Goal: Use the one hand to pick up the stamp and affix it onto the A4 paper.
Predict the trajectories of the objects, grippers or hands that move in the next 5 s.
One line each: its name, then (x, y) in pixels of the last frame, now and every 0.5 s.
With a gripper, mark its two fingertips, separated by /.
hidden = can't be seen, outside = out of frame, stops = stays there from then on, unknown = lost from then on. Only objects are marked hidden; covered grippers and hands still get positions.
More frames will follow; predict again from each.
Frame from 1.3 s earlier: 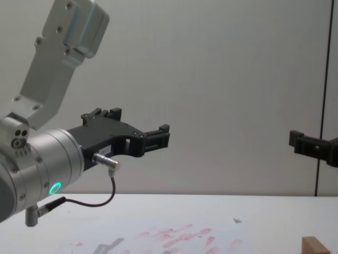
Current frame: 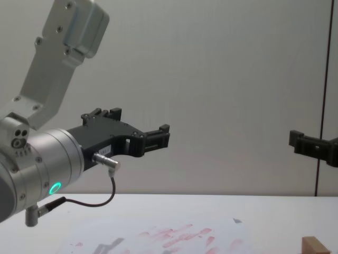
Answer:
wooden stamp: (315, 250) (315, 250) (315, 250) (315, 250) (315, 250) (315, 250) (315, 250) (311, 252) (309, 252) (289, 235) (258, 207)
right gripper: (294, 137)/(337, 126) (298, 145)/(337, 134) (314, 180)/(337, 168) (323, 222)/(337, 208) (303, 240)/(337, 226) (290, 248)/(336, 235) (285, 252)/(330, 245) (291, 253)/(322, 250) (296, 253)/(315, 253) (278, 237)/(293, 235) (247, 209)/(261, 206)

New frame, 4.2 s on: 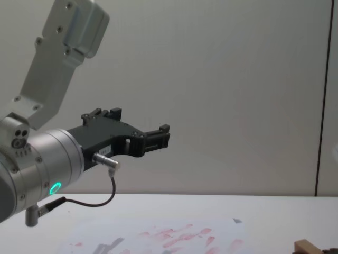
wooden stamp: (308, 252) (277, 224) (245, 196) (213, 212) (192, 253) (189, 243) (201, 198) (261, 187) (302, 202) (317, 223) (321, 237)
right gripper: (297, 253)/(313, 253) (266, 226)/(281, 224) (234, 198)/(248, 194) (203, 214)/(217, 211) (182, 253)/(197, 253) (179, 244)/(193, 243) (191, 200)/(205, 196) (249, 189)/(264, 185) (290, 205)/(305, 200) (305, 228)/(320, 223) (308, 242)/(326, 234)

